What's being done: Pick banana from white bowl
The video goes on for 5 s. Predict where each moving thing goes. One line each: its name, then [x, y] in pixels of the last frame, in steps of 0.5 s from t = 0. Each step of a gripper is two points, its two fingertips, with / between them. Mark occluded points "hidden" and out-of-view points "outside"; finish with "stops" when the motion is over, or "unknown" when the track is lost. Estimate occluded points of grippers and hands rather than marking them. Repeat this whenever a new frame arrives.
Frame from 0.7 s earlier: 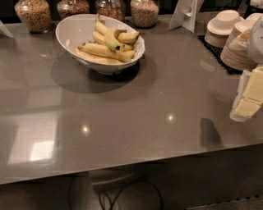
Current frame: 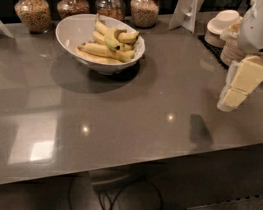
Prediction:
robot gripper with cream fingers: [225, 110]/[221, 105] [193, 91]/[189, 87] [161, 73]/[157, 69] [152, 67]/[148, 62] [130, 50]/[127, 46] [110, 36]/[107, 32] [100, 30]/[98, 26] [92, 28]/[90, 24] [83, 26]/[82, 22] [82, 27]/[81, 22] [89, 31]/[89, 26]

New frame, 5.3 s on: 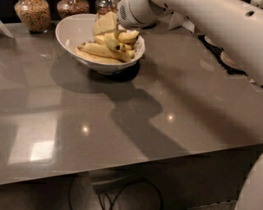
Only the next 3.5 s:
yellow-green banana: [113, 39] [113, 39] [113, 40] [114, 40] [116, 41] [119, 42] [120, 35] [120, 28]
robot gripper with cream fingers: [94, 34]/[95, 29] [93, 35]/[96, 30] [92, 35]/[97, 30] [96, 39]/[105, 33] [103, 43]/[116, 36] [108, 44]/[120, 39] [108, 38]/[119, 32] [108, 32]/[118, 25]

